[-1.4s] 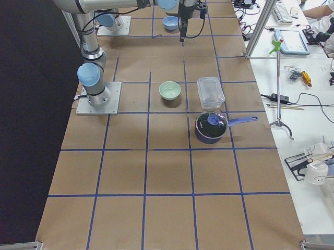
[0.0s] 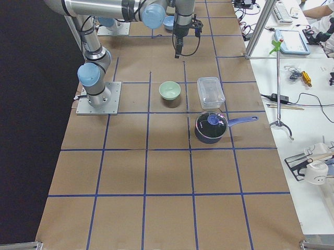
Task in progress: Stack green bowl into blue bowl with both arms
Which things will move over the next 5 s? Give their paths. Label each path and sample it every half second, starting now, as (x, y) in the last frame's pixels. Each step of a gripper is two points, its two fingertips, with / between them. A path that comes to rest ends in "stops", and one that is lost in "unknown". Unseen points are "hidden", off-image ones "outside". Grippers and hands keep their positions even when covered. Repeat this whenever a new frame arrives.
green bowl: (170, 91) (170, 91) (170, 91) (170, 91) (170, 91) (170, 91) (173, 80) (180, 60) (181, 49) (181, 44) (181, 45)
blue bowl: (171, 23) hidden hidden (171, 23) (171, 23) (172, 22) (172, 22) hidden hidden (180, 50) (180, 53)
right gripper: (177, 58)/(178, 55) (170, 74)/(170, 72) (168, 89)/(169, 85) (170, 98)/(170, 94) (170, 98)/(170, 95) (171, 97)/(171, 95) (174, 87)/(174, 85) (181, 67)/(181, 65) (181, 56)/(182, 54) (181, 52)/(181, 50) (181, 52)/(182, 50)

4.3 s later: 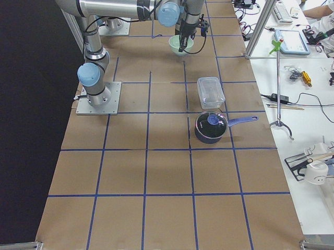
green bowl: (181, 44) (181, 45) (182, 45) (181, 45) (181, 45) (181, 44) (180, 50) (180, 53) stops
blue bowl: (180, 49) (180, 52) (180, 55) stops
right gripper: (181, 52)/(181, 49) (181, 52)/(182, 50) (181, 53)/(182, 51) (181, 53)/(182, 51) (181, 52)/(182, 50) (181, 52)/(181, 50) (179, 56)/(179, 54) (181, 56)/(181, 53) (180, 53)/(180, 50) (175, 47)/(175, 44) (170, 41)/(171, 38)

